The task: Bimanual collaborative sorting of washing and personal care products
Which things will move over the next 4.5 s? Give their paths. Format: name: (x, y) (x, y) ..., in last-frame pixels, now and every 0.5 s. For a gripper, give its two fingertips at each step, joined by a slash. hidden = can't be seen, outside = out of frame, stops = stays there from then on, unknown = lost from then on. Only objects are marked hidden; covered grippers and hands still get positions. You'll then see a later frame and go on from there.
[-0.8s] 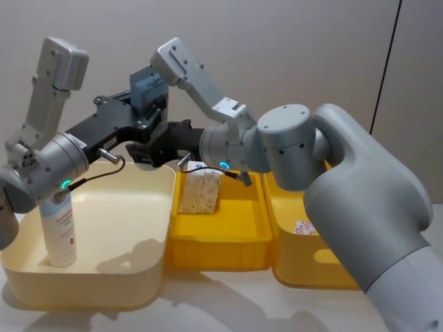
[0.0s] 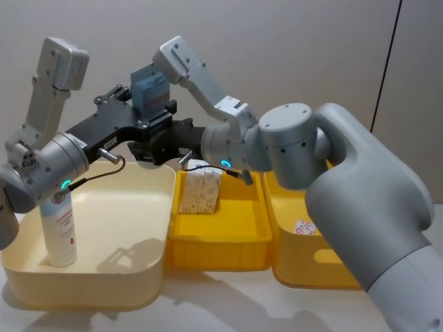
blue and white tube: (152, 117) (188, 101) (239, 92) (294, 88) (323, 104) (328, 133) (337, 233) (337, 239) stops
robot's right gripper: (131, 146)/(152, 129) (166, 129)/(188, 115) (217, 119)/(240, 107) (274, 116)/(297, 107) (306, 132)/(329, 124) (312, 151)/(338, 143) (312, 159)/(347, 147) (314, 161)/(349, 149) (311, 159)/(347, 146) (303, 143)/(338, 127)

